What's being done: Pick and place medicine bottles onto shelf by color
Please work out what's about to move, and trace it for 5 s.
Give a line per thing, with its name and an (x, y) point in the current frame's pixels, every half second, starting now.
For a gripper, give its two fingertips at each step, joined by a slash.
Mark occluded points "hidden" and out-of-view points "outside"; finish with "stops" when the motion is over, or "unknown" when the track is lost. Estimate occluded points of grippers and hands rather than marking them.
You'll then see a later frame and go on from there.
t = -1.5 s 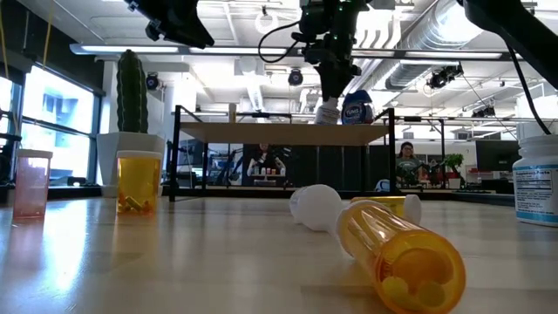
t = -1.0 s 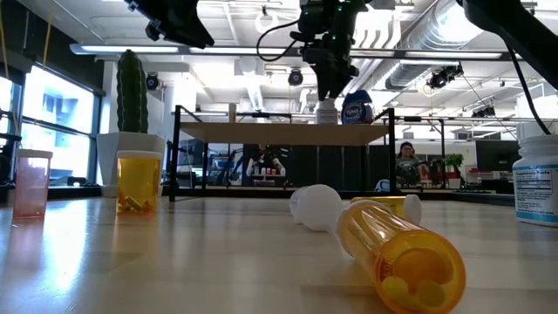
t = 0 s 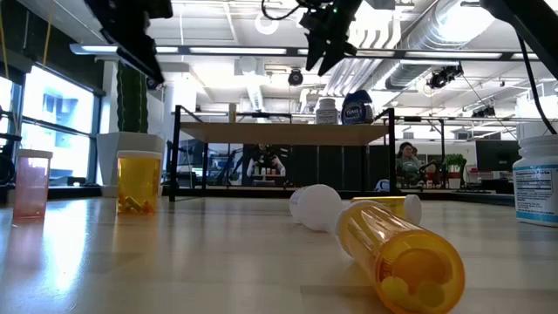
pink pill bottle: (31, 185) (31, 185) (31, 185) (31, 185) (33, 185) (37, 184) (68, 156) (118, 111) (168, 66) (191, 68) (208, 81)
robot's left gripper: (161, 82)/(157, 73) (95, 94)/(74, 82) (57, 117)/(27, 103) (59, 133)/(29, 122) (57, 165)/(28, 161) (53, 166)/(35, 164) (65, 154)/(49, 150) (109, 106)/(102, 98) (171, 52)/(171, 47) (195, 55)/(199, 53) (207, 76)/(211, 73)
robot's right gripper: (308, 70)/(319, 75) (301, 54)/(313, 61) (296, 48)/(309, 57) (296, 48)/(309, 57) (296, 48)/(309, 57) (296, 48)/(309, 57) (299, 50)/(312, 59) (299, 51)/(312, 59) (300, 51)/(312, 59) (303, 54)/(315, 61) (311, 60)/(322, 66)

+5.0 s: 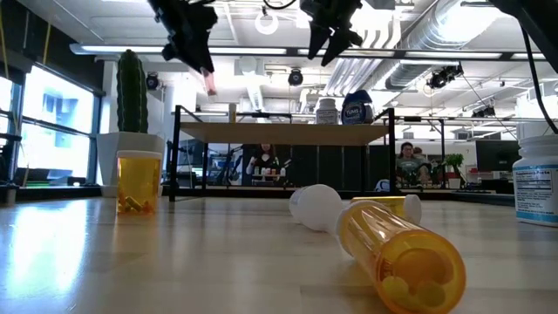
pink pill bottle: (208, 81) (208, 93) (208, 104) (208, 113) stops
robot's left gripper: (207, 76)/(211, 73) (211, 101)/(215, 98) (207, 107)/(211, 106) (207, 108)/(211, 106) (204, 107)/(211, 105) (206, 98)/(212, 95) (204, 73)/(211, 68) (190, 64)/(193, 57) (158, 57)/(156, 45) (146, 58)/(139, 46) (144, 57)/(137, 43)
robot's right gripper: (311, 60)/(322, 66) (311, 60)/(322, 66) (311, 60)/(322, 66) (311, 60)/(322, 66) (310, 60)/(322, 66) (310, 58)/(320, 65) (309, 53)/(318, 62) (301, 34)/(305, 49) outside/(308, 22) (346, 2)/(351, 23) (438, 88)/(430, 98)

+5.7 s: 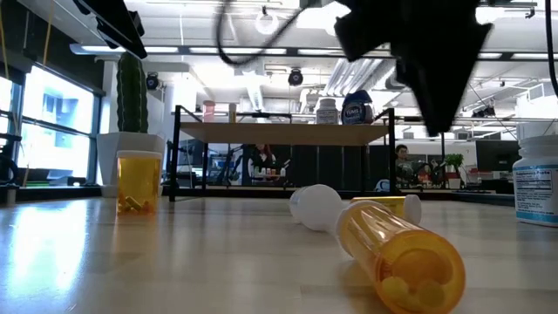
large white bottle with light blue label: (542, 181) (542, 181) (542, 181) (542, 181) (542, 181) (542, 181) (538, 171) (500, 119) (409, 69) (350, 51) (345, 46)
robot's left gripper: (144, 57)/(137, 43) (146, 58)/(140, 45) (145, 58)/(141, 45) (146, 58)/(142, 46) (149, 60)/(146, 48) (149, 60)/(146, 48) (149, 60)/(146, 49) (149, 60)/(146, 49) (149, 60)/(146, 48) (157, 58)/(156, 47) (161, 65)/(163, 56)
robot's right gripper: (444, 133)/(436, 135) (456, 88)/(451, 94) (491, 65)/(493, 80) (524, 93)/(528, 108) (529, 123)/(539, 137) (537, 154)/(544, 160) (543, 147)/(550, 152) (500, 86)/(509, 101) (400, 39)/(413, 57) (348, 33)/(358, 46) (351, 31)/(359, 39)

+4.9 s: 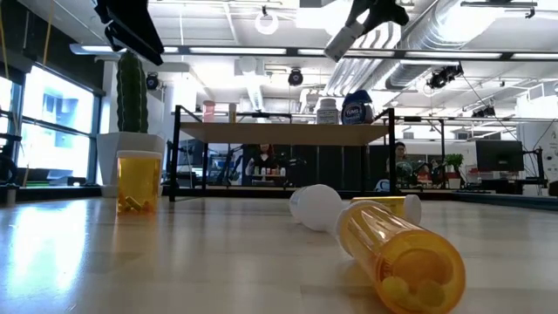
large white bottle with light blue label: (344, 41) (350, 66) (357, 91) (356, 103) stops
robot's left gripper: (161, 64)/(162, 54) (163, 70)/(167, 62) (163, 70)/(167, 62) (163, 70)/(167, 62) (163, 70)/(167, 62) (163, 70)/(167, 62) (162, 70)/(165, 61) (145, 55)/(144, 38) (105, 27)/outside outside outside
robot's right gripper: (347, 29)/(355, 37) (357, 50)/(362, 58) (362, 78)/(362, 83) (361, 92)/(359, 94) (364, 92)/(361, 95) (365, 94)/(362, 96) (361, 93)/(360, 95) (350, 72)/(349, 76) (339, 50)/(342, 55) (331, 22)/(337, 33) (329, 3)/(336, 17)

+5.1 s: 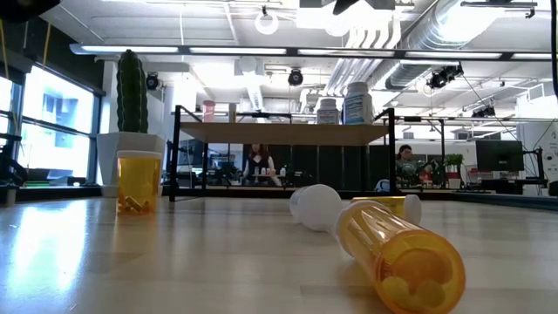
white supplement bottle with teal band: hidden hidden hidden hidden hidden hidden hidden (208, 54) (215, 66) (214, 87) (214, 99)
robot's left gripper: outside outside outside outside outside (25, 59)/outside (164, 33)/(154, 15) (201, 43)/(204, 34) (207, 52)/(214, 47) (211, 80)/(217, 76) (211, 93)/(217, 90)
robot's right gripper: (328, 2)/(336, 17) (328, 2)/(336, 17) (328, 2)/(335, 17) (328, 2)/(335, 17) (328, 2)/(336, 17) (328, 3)/(336, 18) (329, 5)/(337, 19) (330, 20)/(338, 29) (335, 35)/(343, 42) (339, 39)/(348, 45) (339, 39)/(348, 45)

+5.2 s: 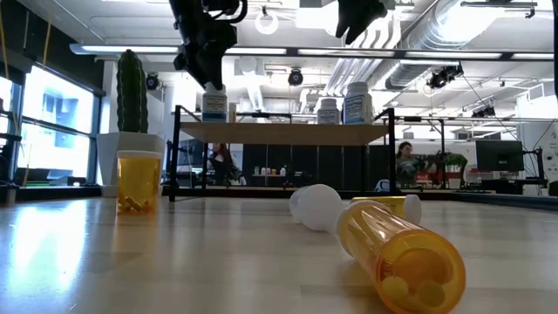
robot's left gripper: (211, 93)/(217, 90) (214, 88)/(223, 83) (209, 54)/(217, 44) (192, 59)/(198, 45) (160, 60)/(152, 42) (136, 50)/(115, 24) (143, 82)/(116, 67) (142, 127)/(121, 117) (144, 150)/(124, 145) (147, 162)/(131, 157) (151, 169)/(135, 165)
robot's right gripper: (339, 39)/(348, 45) (338, 39)/(346, 45) (336, 35)/(345, 43) (333, 24)/(341, 36) (331, 23)/(343, 35) (329, 18)/(343, 32) stops

